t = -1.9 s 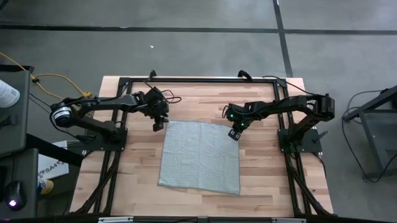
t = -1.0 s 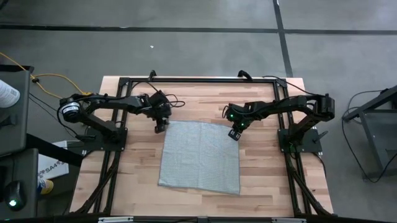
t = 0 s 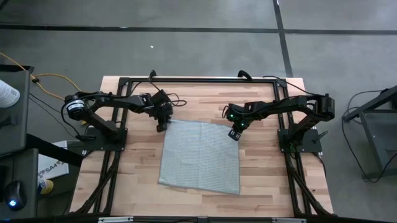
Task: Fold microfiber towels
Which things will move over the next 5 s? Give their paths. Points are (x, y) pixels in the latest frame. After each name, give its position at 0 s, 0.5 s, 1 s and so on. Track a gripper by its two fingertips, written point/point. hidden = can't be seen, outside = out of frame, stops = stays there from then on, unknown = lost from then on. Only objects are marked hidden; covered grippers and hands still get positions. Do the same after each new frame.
light blue microfiber towel: (201, 156) (201, 156) (200, 157) (200, 158) (200, 159) (200, 160) (200, 164) (200, 167) (200, 167) stops
robot's left gripper: (169, 122)/(169, 125) (168, 124)/(169, 124) (168, 123)/(168, 123) (167, 127)/(167, 127) (166, 127)/(166, 127) (165, 135)/(165, 135) (163, 146)/(163, 146) (164, 152)/(164, 153) (164, 155)/(164, 156) (162, 165)/(162, 165) (161, 166)/(162, 166)
robot's right gripper: (234, 130)/(234, 130) (234, 131)/(234, 131) (232, 133)/(232, 132) (230, 131)/(230, 131) (229, 136)/(229, 136) (230, 147)/(230, 147) (233, 155)/(233, 155) (236, 160)/(236, 159) (235, 164)/(235, 164) (236, 169)/(236, 169) (237, 175)/(237, 175)

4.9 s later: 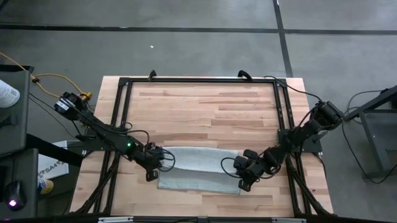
robot's left gripper: (162, 166)/(162, 166) (162, 174)/(162, 174) (164, 179)/(164, 179) (163, 181)/(163, 181) (162, 183)/(162, 183) (161, 183)/(161, 183) (161, 182)/(161, 182) (160, 183)/(160, 183) (160, 183)/(160, 184) (162, 183)/(161, 188) (162, 183)/(161, 190)
robot's right gripper: (237, 174)/(237, 174) (236, 178)/(236, 178) (236, 181)/(236, 181) (239, 184)/(239, 184) (238, 189)/(238, 189) (237, 192)/(237, 192) (236, 194)/(236, 194) stops

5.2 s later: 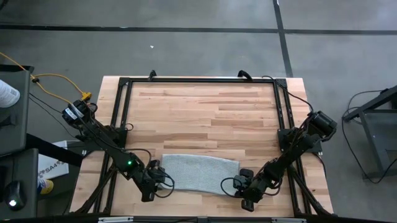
light blue microfiber towel: (200, 174) (200, 174) (200, 175) (200, 175) (200, 175) (200, 175) (200, 174) (200, 169) (200, 162) (200, 155) (200, 152)
robot's left gripper: (163, 183)/(161, 190) (163, 183)/(161, 190) (163, 183)/(162, 190) (163, 184)/(162, 191) (166, 180)/(164, 188) (165, 172)/(165, 179) (166, 164)/(166, 171) (167, 159)/(167, 166) (167, 151)/(166, 157) (166, 142)/(166, 148) (166, 141)/(166, 147)
robot's right gripper: (235, 197)/(235, 196) (236, 198)/(236, 197) (237, 199)/(237, 197) (235, 199)/(235, 192) (230, 194)/(230, 187) (225, 186)/(226, 179) (229, 179)/(230, 173) (230, 173)/(231, 167) (228, 161)/(230, 155) (228, 153)/(231, 148) (227, 151)/(230, 145)

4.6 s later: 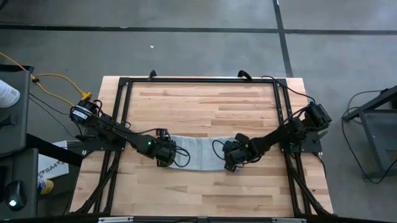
robot's left gripper: (166, 142)/(166, 148) (166, 142)/(166, 148) (169, 141)/(169, 148) (166, 143)/(166, 149) (161, 146)/(161, 152) (165, 159)/(165, 166) (169, 159)/(169, 166) stops
robot's right gripper: (227, 153)/(230, 147) (227, 152)/(230, 146) (227, 153)/(229, 147) (233, 152)/(236, 147) (236, 159)/(240, 154) (237, 161)/(241, 157) (240, 157)/(245, 154) (238, 154)/(242, 151) (236, 149)/(241, 147) (235, 150)/(239, 146) (238, 148)/(242, 146)

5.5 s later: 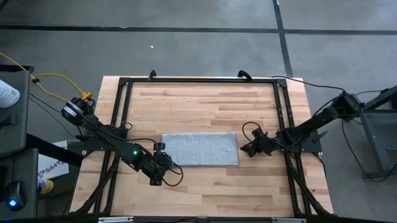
robot's right gripper: (240, 148)/(243, 147) (237, 149)/(240, 148) (236, 150)/(239, 148) (237, 151)/(239, 150) (237, 152)/(240, 150) (236, 151)/(238, 150) (236, 149)/(238, 148) (230, 150)/(232, 149) (232, 151)/(234, 150) stops

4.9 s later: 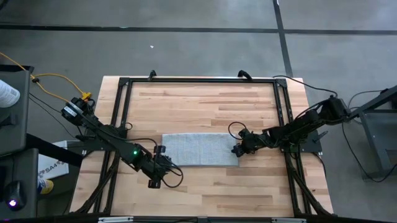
light blue microfiber towel: (200, 149) (205, 148) (206, 147) (207, 146) (208, 142) (206, 139) (204, 136) (203, 135) (201, 137) (199, 139) (198, 141)
robot's right gripper: (233, 151)/(235, 150) (239, 148)/(239, 148) (238, 145)/(238, 145) (240, 138)/(240, 138) (239, 130)/(239, 130) (230, 119)/(230, 119) (227, 110)/(227, 110) (225, 116)/(225, 115) (220, 122)/(220, 122) (215, 126)/(215, 126) (208, 132)/(208, 132)

